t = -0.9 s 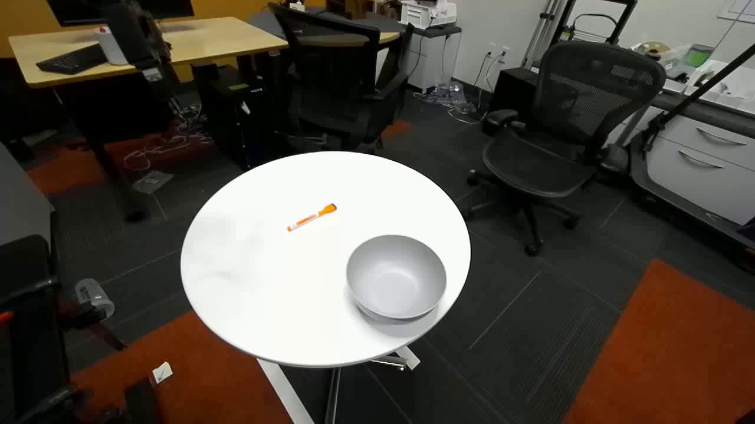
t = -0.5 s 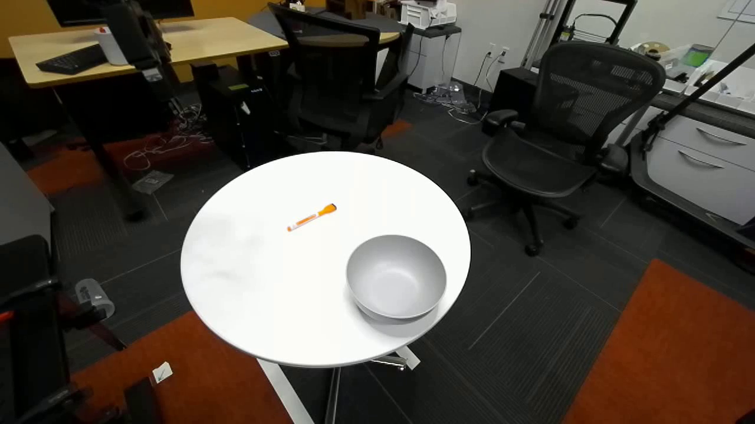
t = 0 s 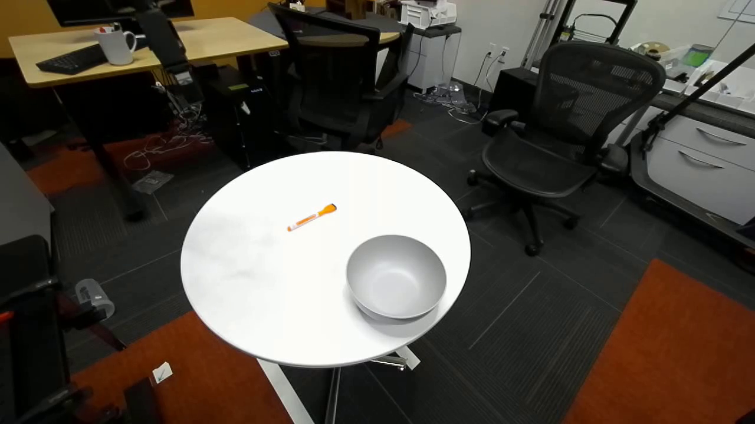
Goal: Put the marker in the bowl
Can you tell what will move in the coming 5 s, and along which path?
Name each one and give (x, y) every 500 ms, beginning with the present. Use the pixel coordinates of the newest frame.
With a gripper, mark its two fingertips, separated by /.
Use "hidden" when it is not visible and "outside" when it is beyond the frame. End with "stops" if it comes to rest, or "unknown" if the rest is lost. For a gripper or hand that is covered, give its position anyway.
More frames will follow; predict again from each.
orange marker: (313, 218) (313, 218) (313, 218) (313, 218) (313, 218) (313, 218) (313, 218) (313, 218) (314, 218) (328, 205) (348, 187)
gripper: (201, 100)/(197, 91) (260, 123)/(241, 112) (291, 159)/(269, 146) (308, 178)/(284, 165) (310, 197)/(289, 181) (326, 206)/(305, 188) (328, 214)/(308, 195) (326, 221)/(310, 205) (322, 218)/(318, 213) (325, 203)/(323, 201) (352, 175)/(350, 172)

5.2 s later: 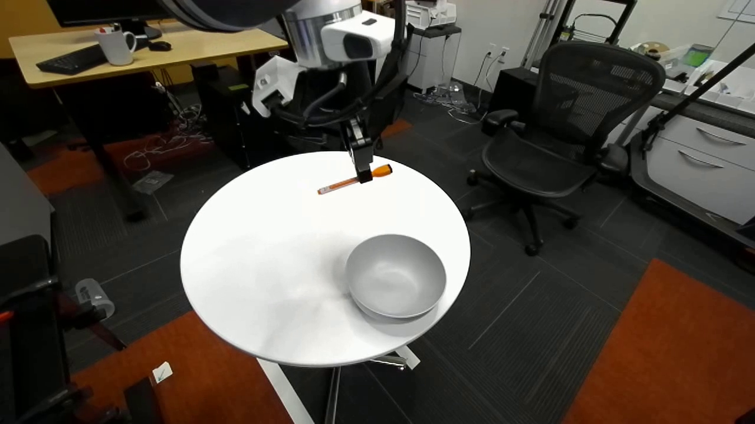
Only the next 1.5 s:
orange marker: (356, 180) (366, 219) (376, 258) (386, 294)
gripper: (367, 179)/(365, 176) (379, 205)/(378, 201) (383, 236)/(381, 229) (391, 242)/(384, 215)

